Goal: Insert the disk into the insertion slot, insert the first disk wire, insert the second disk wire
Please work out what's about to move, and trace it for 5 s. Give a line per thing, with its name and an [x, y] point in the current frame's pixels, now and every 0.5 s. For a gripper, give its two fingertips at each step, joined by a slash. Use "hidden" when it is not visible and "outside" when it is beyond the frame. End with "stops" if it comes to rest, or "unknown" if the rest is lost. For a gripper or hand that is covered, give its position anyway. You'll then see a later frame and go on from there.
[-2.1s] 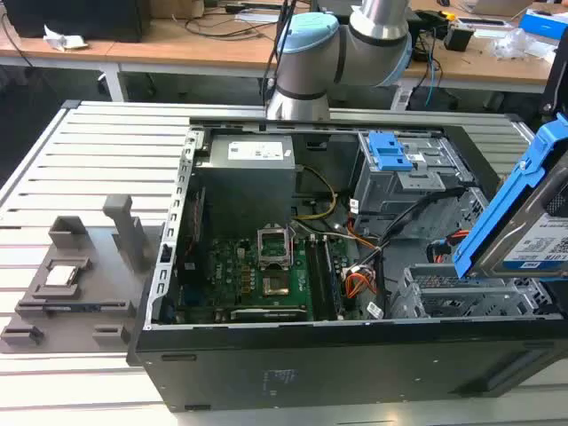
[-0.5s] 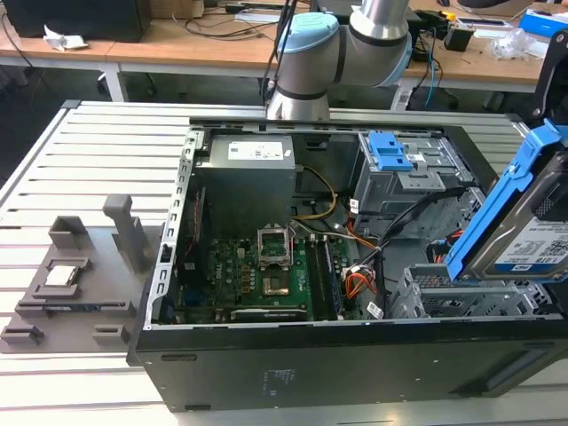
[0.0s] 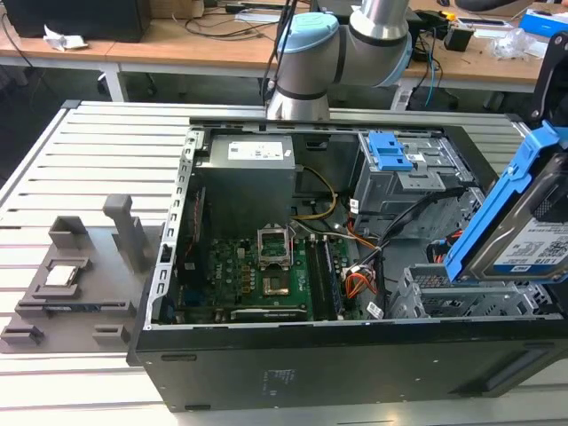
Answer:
hard disk in blue caddy: [548, 216] [546, 217] [545, 218] [543, 220] [542, 222] [540, 225] [537, 226] [534, 228] [532, 228] [526, 227] [520, 227]
gripper: [529, 187]/[548, 212] [528, 189]/[547, 213] [527, 190]/[546, 215] [525, 193]/[543, 218] [523, 195]/[541, 220] [521, 197]/[539, 222] [520, 199]/[538, 224] [517, 203]/[534, 228] [512, 201]/[529, 225] [505, 198]/[521, 221] [499, 200]/[514, 223]

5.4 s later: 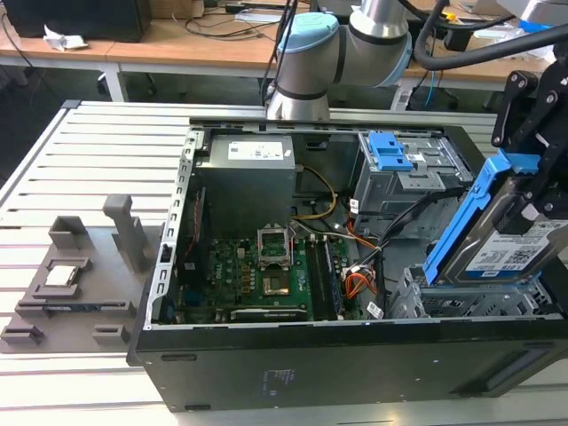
hard disk in blue caddy: [516, 226] [509, 226] [504, 227] [501, 228] [498, 233] [496, 237] [494, 240] [491, 244] [488, 247] [486, 251] [484, 254]
gripper: [494, 202]/[509, 225] [486, 203]/[500, 225] [481, 203]/[494, 224] [478, 205]/[491, 227] [475, 209]/[488, 230] [473, 213]/[485, 234] [471, 216]/[483, 238] [467, 221]/[479, 243] [465, 225]/[477, 246] [463, 229]/[474, 250] [460, 232]/[471, 254]

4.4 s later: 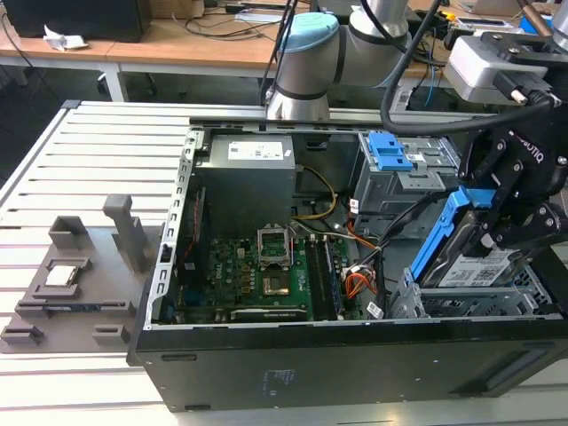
hard disk in blue caddy: [486, 250] [484, 254] [483, 256] [474, 267] [453, 296] stops
gripper: [463, 228]/[474, 249] [461, 232]/[472, 253] [460, 233]/[470, 255] [460, 233]/[471, 255] [459, 230]/[472, 258] [463, 240]/[467, 249] [465, 244]/[465, 244] [465, 244]/[465, 244] [477, 244]/[478, 244] [484, 249]/[484, 250] [486, 258]/[486, 258]

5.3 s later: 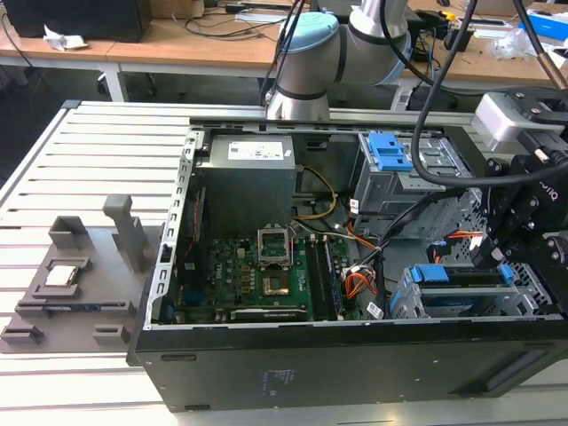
gripper: [486, 259]/[486, 260] [486, 259]/[487, 260] [486, 259]/[487, 260] [487, 259]/[487, 260] [483, 253]/[489, 264] [481, 249]/[487, 259] [479, 245]/[485, 255] [478, 243]/[484, 254] [478, 244]/[486, 254] [480, 241]/[488, 251] [482, 232]/[491, 241]

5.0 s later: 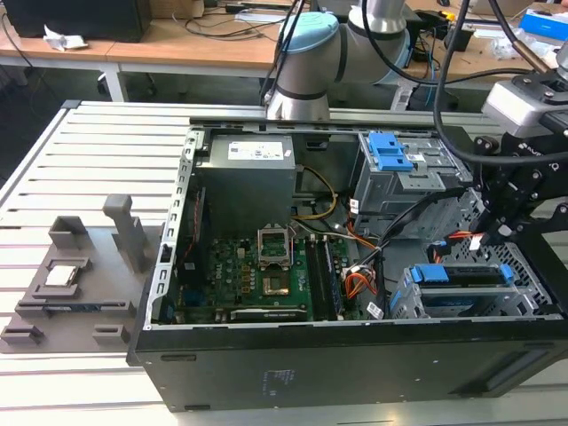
gripper: [482, 232]/[491, 241] [486, 228]/[495, 237] [490, 230]/[500, 239] [491, 231]/[500, 240] [492, 231]/[502, 240] [494, 231]/[503, 240] [496, 234]/[501, 238] [496, 234]/[501, 238] [496, 234]/[501, 238] [496, 240]/[500, 245] [490, 245]/[495, 250]

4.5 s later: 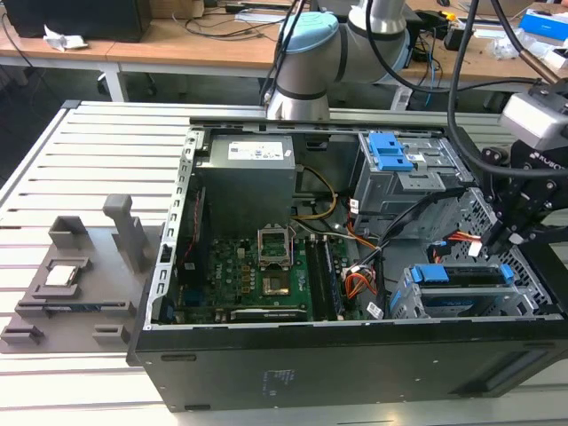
multicoloured disk power wire with black connector: [470, 241] [466, 242] [463, 243] [458, 243] [453, 243] [450, 243] stops
gripper: [496, 240]/[500, 245] [490, 245]/[495, 250] [485, 247]/[489, 251] [478, 247]/[483, 251] [474, 247]/[479, 252] [471, 247]/[476, 252] stops

